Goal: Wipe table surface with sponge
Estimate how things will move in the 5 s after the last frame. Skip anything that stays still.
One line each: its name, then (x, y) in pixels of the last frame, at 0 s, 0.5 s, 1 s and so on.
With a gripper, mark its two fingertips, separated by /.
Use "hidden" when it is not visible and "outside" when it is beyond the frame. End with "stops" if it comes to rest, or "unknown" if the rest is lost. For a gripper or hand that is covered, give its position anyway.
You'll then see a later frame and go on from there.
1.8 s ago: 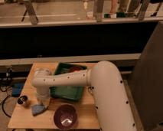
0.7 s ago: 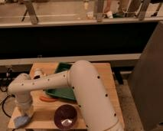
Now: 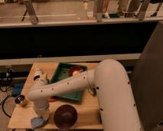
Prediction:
blue sponge: (38, 122) (34, 119) (29, 115) (26, 116) (30, 122) (38, 119) (40, 113) (39, 111) (36, 112) (32, 116) (28, 124)
robot's right gripper: (41, 119)/(40, 118) (44, 110)/(43, 110) (39, 105)/(38, 104) (27, 112)/(26, 112) (32, 119)/(31, 119) (42, 118)/(41, 117) (43, 108)/(42, 107) (42, 107)/(41, 107) (40, 108)/(39, 108) (35, 111)/(34, 111) (30, 121)/(29, 121)

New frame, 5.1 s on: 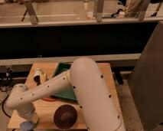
blue sponge: (28, 126) (35, 122) (36, 113) (28, 112) (24, 118) (28, 122) (37, 118) (35, 112) (28, 114) (26, 120) (34, 121)
robot's right gripper: (30, 122)/(29, 122) (39, 121)/(37, 120) (40, 109)/(39, 109) (31, 108)/(30, 107) (23, 116)/(21, 116) (33, 120)/(31, 120) (43, 116)/(42, 116) (42, 108)/(41, 107) (30, 110)/(29, 110) (30, 116)/(29, 116) (42, 119)/(40, 119)

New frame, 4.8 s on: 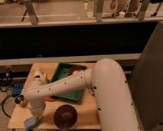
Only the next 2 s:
blue sponge: (32, 123) (36, 118) (35, 114) (27, 116) (21, 121)
robot's right gripper: (37, 119)/(36, 119) (44, 117)/(42, 117) (43, 109)/(41, 108) (30, 110)/(29, 110) (28, 117)/(27, 117)

